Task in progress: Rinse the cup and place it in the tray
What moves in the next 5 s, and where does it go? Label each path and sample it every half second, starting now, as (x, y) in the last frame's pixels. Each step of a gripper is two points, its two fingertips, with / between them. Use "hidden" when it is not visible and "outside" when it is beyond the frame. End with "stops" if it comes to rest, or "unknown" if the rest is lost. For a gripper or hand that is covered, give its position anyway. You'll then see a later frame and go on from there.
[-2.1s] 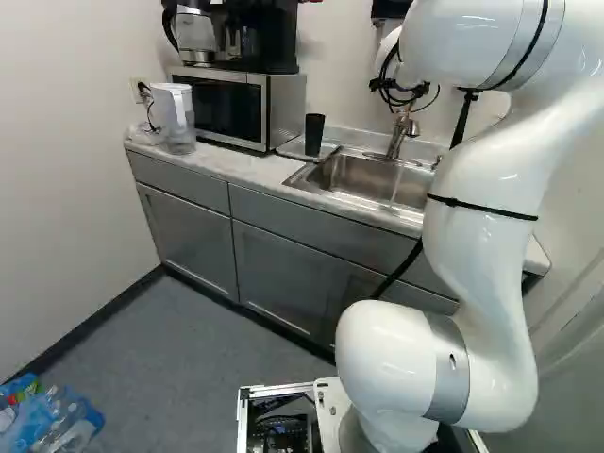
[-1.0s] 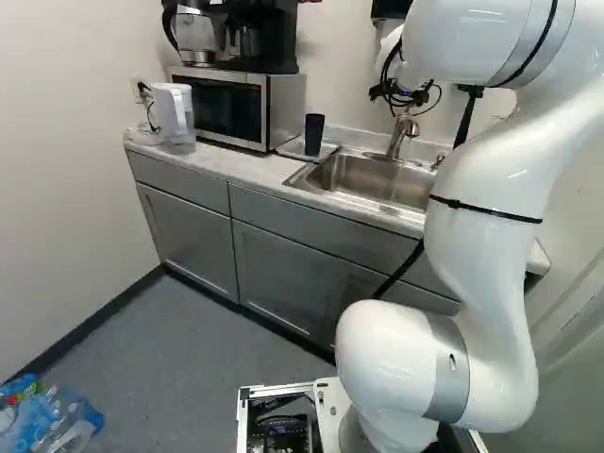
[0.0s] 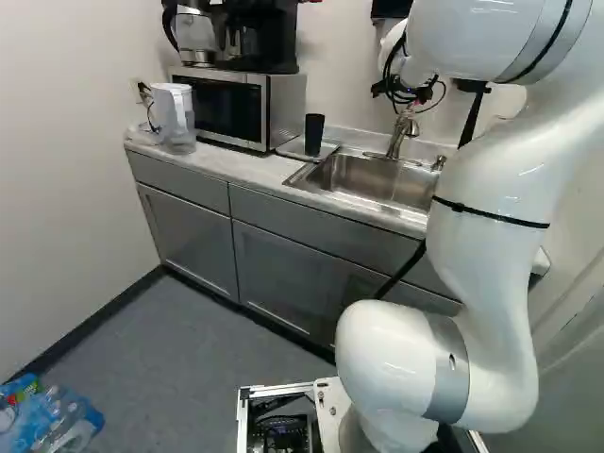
black gripper with orange tips: (376, 96)/(418, 104) (378, 93)/(422, 102) (379, 94)/(425, 102) (377, 98)/(424, 105) (372, 104)/(421, 112) (367, 110)/(417, 118) (365, 117)/(416, 124) (366, 121)/(419, 129) (368, 123)/(422, 130) (368, 118)/(422, 126) (367, 104)/(418, 110)

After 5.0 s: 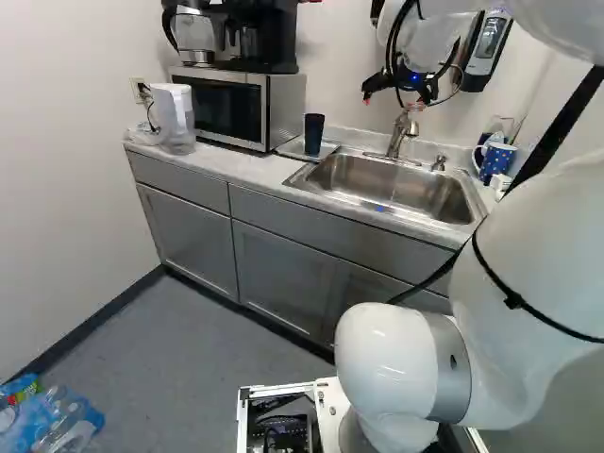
black gripper with orange tips: (367, 104)/(418, 110) (369, 100)/(418, 108) (371, 96)/(418, 105) (373, 93)/(418, 102) (374, 90)/(418, 99) (374, 87)/(418, 95) (374, 86)/(417, 95) (373, 90)/(414, 98) (372, 93)/(411, 101) stops

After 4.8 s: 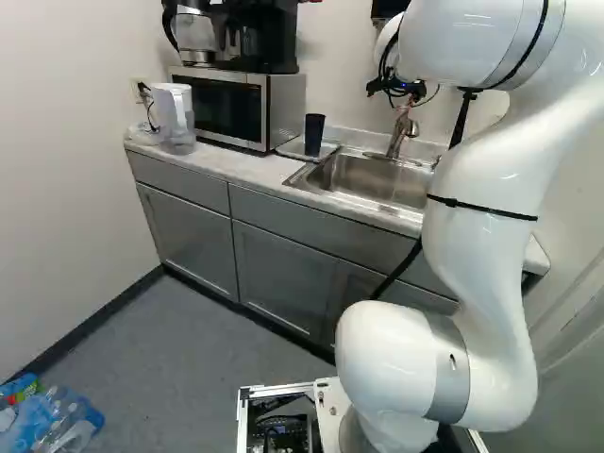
black gripper with orange tips: (371, 96)/(410, 105) (370, 98)/(409, 106) (370, 100)/(409, 108) (369, 96)/(409, 105) (366, 94)/(406, 102) (361, 98)/(402, 107) (356, 109)/(399, 116) (351, 119)/(396, 126) (351, 130)/(397, 138) (354, 138)/(401, 147) (358, 140)/(405, 150)

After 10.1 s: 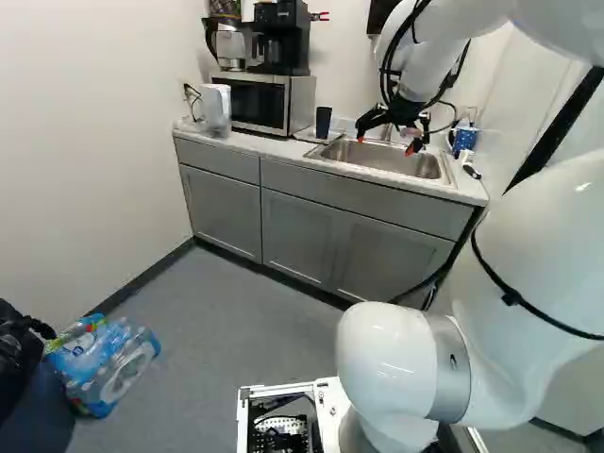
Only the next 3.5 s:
black gripper with orange tips: (360, 143)/(406, 155) (355, 148)/(400, 160) (346, 158)/(393, 168) (337, 171)/(382, 180) (326, 186)/(370, 196) (318, 197)/(361, 207) (312, 206)/(355, 216) (310, 213)/(352, 223)

